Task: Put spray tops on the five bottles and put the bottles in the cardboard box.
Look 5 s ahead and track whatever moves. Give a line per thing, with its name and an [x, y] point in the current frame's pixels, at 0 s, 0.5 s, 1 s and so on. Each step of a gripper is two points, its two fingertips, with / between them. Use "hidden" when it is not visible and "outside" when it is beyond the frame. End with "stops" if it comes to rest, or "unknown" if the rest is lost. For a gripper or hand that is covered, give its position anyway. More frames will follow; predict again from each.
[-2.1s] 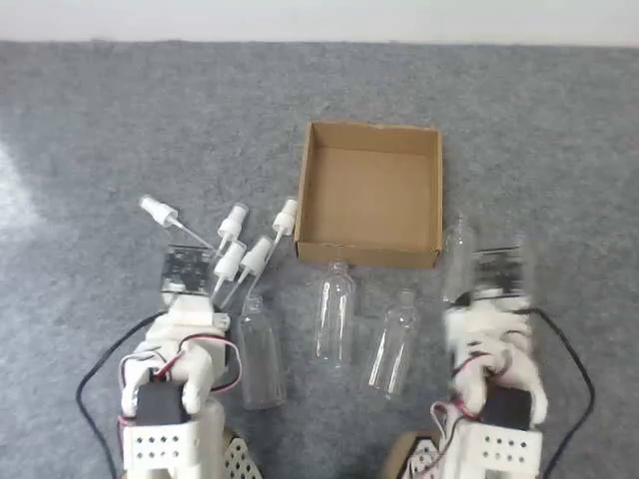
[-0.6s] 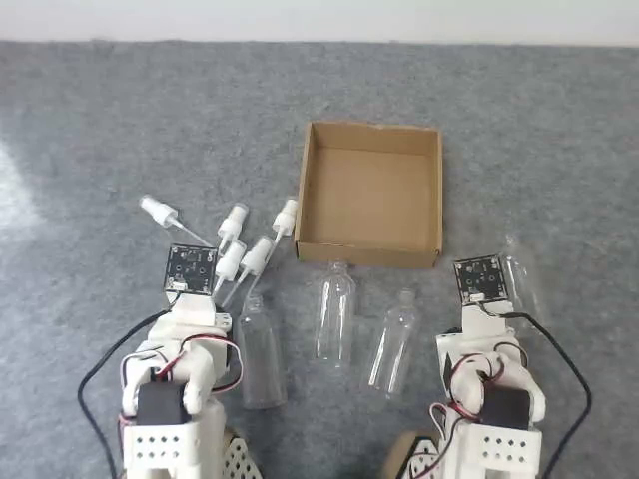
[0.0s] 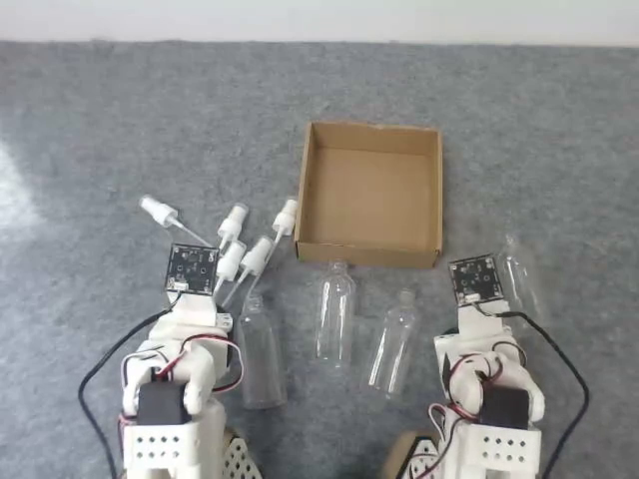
clear plastic bottle: [523, 282] [523, 282] hidden hidden hidden [569, 297] [580, 307] stops
white spray top: [217, 286] [217, 286] [217, 286] [217, 286] [217, 286] [217, 286] [217, 286] [216, 288] [215, 291] [215, 293] [212, 300]
left gripper: [193, 281]/[205, 281] [193, 281]/[205, 281] [193, 281]/[205, 281] [193, 281]/[205, 281] [193, 281]/[205, 281] [190, 278]/[203, 278] [143, 269]/[160, 273] [134, 252]/[155, 251] [137, 233]/[162, 225] [139, 214]/[168, 200] [140, 201]/[168, 190]
right gripper: [465, 301]/[479, 299] [481, 281]/[504, 273] [504, 257]/[540, 244] [519, 260]/[561, 247] [527, 273]/[571, 257] [543, 299]/[591, 280] [553, 318]/[600, 295] [555, 321]/[600, 297] [555, 320]/[599, 297] stops

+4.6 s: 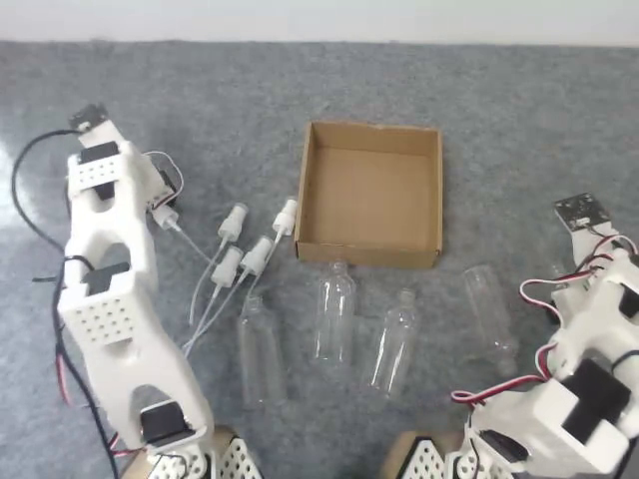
clear plastic bottle: [581, 309] [581, 307] [581, 305] [578, 299] [569, 289] [561, 279] [467, 256] [374, 232] [307, 240] [280, 297] [284, 293]
white spray top: [176, 226] hidden hidden hidden hidden hidden hidden hidden [137, 178] [166, 160] [191, 170]
white spray top: [220, 249] [227, 250] [235, 251] stops
white spray top: [215, 293] [211, 302] [207, 311] [205, 316] stops
left gripper: [140, 211]/[170, 195] [140, 199]/[167, 189] [140, 187]/[164, 184] [147, 194]/[169, 195] [165, 230]/[186, 231] [183, 265]/[203, 267] [158, 217]/[179, 218] [133, 168]/[155, 168] [124, 126]/[146, 124] [139, 95]/[161, 91] [169, 106]/[191, 103]
right gripper: [556, 318]/[597, 296] [557, 315]/[597, 294] [558, 311]/[598, 292] [553, 307]/[593, 287] [539, 302]/[581, 278] [525, 296]/[569, 269] [438, 270]/[478, 243] [350, 243]/[386, 216] [284, 252]/[319, 218] [251, 312]/[288, 263] [255, 307]/[292, 260]

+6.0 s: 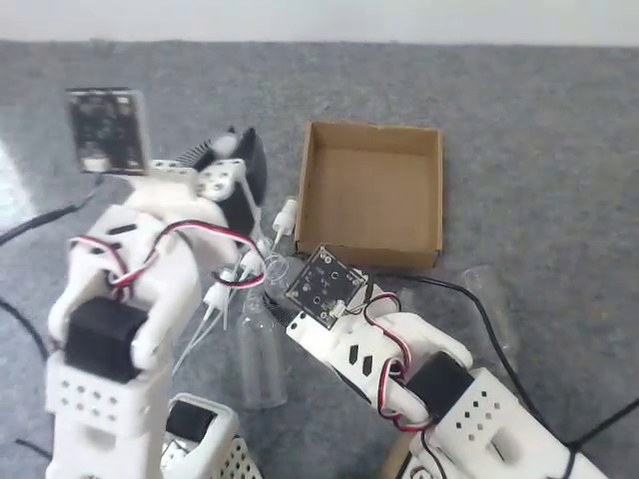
clear plastic bottle: [292, 284] [296, 273] [301, 261] [304, 251] [304, 251] [304, 251] [305, 251] [321, 195] [285, 180] [293, 186] [306, 185]
white spray top: [243, 190] [254, 197] [265, 205] [274, 212] [278, 212] [281, 213] [284, 214] [303, 149] [264, 133] [277, 145] [297, 148]
left gripper: [231, 128]/[252, 128] [241, 142]/[266, 144] [251, 156]/[281, 161] [246, 162]/[277, 168] [182, 132]/[199, 134] [187, 131]/[208, 133] [208, 138]/[239, 140] [213, 210]/[253, 214] [243, 227]/[300, 249] [238, 223]/[296, 248] [229, 222]/[283, 244]
right gripper: [264, 295]/[300, 254] [265, 278]/[301, 239] [266, 260]/[302, 225] [266, 245]/[303, 212] [266, 243]/[303, 212] [266, 242]/[303, 211] [267, 242]/[305, 211] [284, 183]/[329, 156] [252, 180]/[297, 153] [255, 182]/[303, 157] [266, 176]/[315, 153]

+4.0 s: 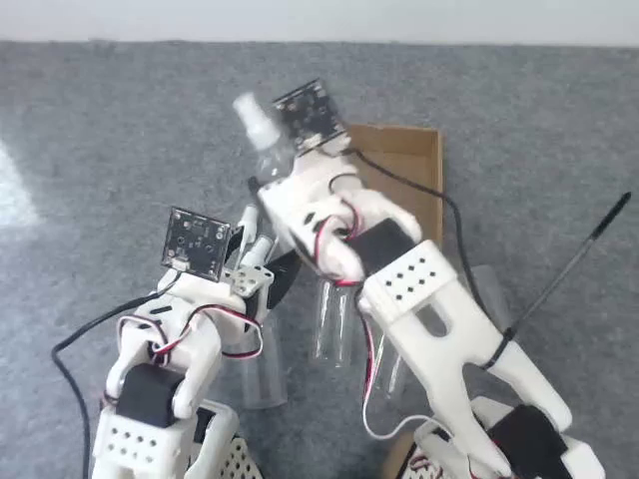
clear plastic bottle: [285, 180] [293, 186] [306, 185] [338, 150] [343, 147] [341, 151] [340, 152] [339, 153] [337, 154] hidden [337, 155]
white spray top: [264, 133] [277, 145] [297, 148] [338, 111] [346, 111] [344, 117] [344, 119] [343, 120] hidden hidden hidden
left gripper: [243, 227]/[300, 249] [238, 223]/[296, 248] [229, 222]/[283, 244] [202, 230]/[234, 234] [197, 232]/[225, 232] stops
right gripper: [252, 180]/[297, 153] [255, 182]/[303, 157] [266, 176]/[315, 153] [310, 131]/[355, 121] [319, 126]/[362, 120] [323, 141]/[361, 131] [321, 146]/[362, 133] [317, 138]/[368, 123] [310, 116]/[372, 100] [307, 97]/[369, 79] [312, 78]/[373, 55]

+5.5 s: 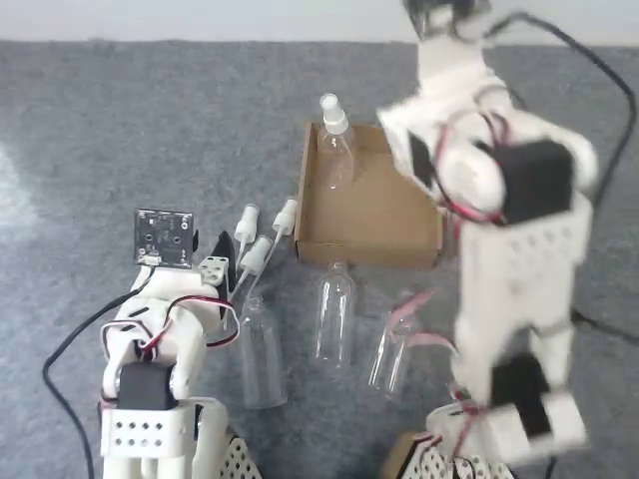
clear plastic bottle: hidden hidden hidden hidden hidden hidden hidden hidden [619, 321] [600, 319] [557, 287]
right gripper: [404, 118]/[467, 92] [486, 280]/[513, 234] [498, 316]/[507, 259] [504, 301]/[523, 252] [530, 294]/[565, 261] [557, 289]/[604, 265] [591, 286]/[628, 254] [630, 318]/[637, 277] [635, 345]/[637, 301] [608, 344]/[618, 299] [544, 312]/[564, 261]

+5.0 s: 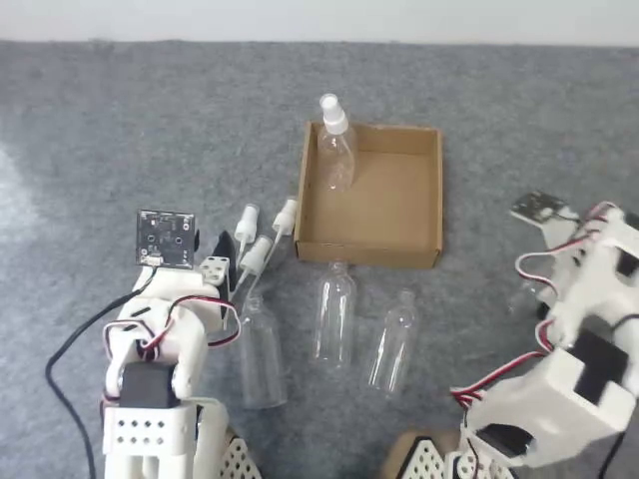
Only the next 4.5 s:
clear plastic bottle: [557, 287] [546, 278] [546, 276] [545, 271] [549, 267] hidden [569, 282] stops
left gripper: [199, 230]/[226, 231] [199, 230]/[226, 231] [199, 230]/[226, 231] [199, 230]/[226, 231] [199, 230]/[226, 231] [195, 230]/[222, 231] [181, 231]/[209, 231] [183, 216]/[212, 218] [203, 205]/[231, 208] [224, 209]/[251, 213]
right gripper: [544, 312]/[564, 261] [537, 289]/[561, 244] [541, 288]/[554, 240] [541, 297]/[551, 245] [533, 290]/[561, 249] [527, 281]/[574, 261] [525, 276]/[569, 257] stops

